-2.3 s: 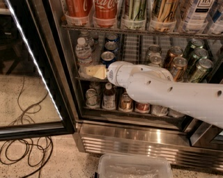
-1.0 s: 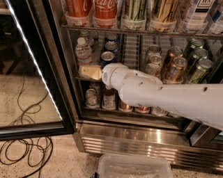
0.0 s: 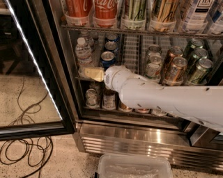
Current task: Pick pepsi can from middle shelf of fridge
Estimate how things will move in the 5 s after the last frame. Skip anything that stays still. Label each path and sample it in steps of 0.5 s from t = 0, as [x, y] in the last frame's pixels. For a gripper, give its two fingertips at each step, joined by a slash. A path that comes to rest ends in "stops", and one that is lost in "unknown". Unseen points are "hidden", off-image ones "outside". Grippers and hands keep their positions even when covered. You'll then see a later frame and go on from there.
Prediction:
robot gripper with yellow fingers: [84, 71]/[119, 68] [87, 71]/[120, 68] [91, 69]/[119, 67] [88, 70]/[120, 67] [90, 69]/[120, 66] [89, 68]/[120, 66] [92, 67]/[118, 65] [95, 66]/[116, 65] [97, 65]/[116, 64] stops

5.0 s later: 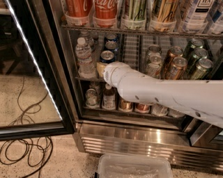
blue Pepsi can: [107, 64] [108, 63] [108, 61] [109, 59] [109, 57] [111, 55] [111, 54] [111, 53] [111, 54] [111, 55] [111, 56]
robot gripper with yellow fingers: [97, 64]/[116, 64] [98, 64]/[117, 62] [98, 61]/[118, 60] [98, 60]/[118, 58] [99, 57]/[120, 55] [100, 56]/[121, 53] [101, 55]/[122, 51] [101, 55]/[122, 51] [100, 55]/[123, 51] [99, 57]/[123, 52] [99, 58]/[124, 52]

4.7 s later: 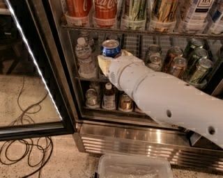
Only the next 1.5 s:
blue Pepsi can: [111, 56] [111, 57] [112, 58] [112, 60]

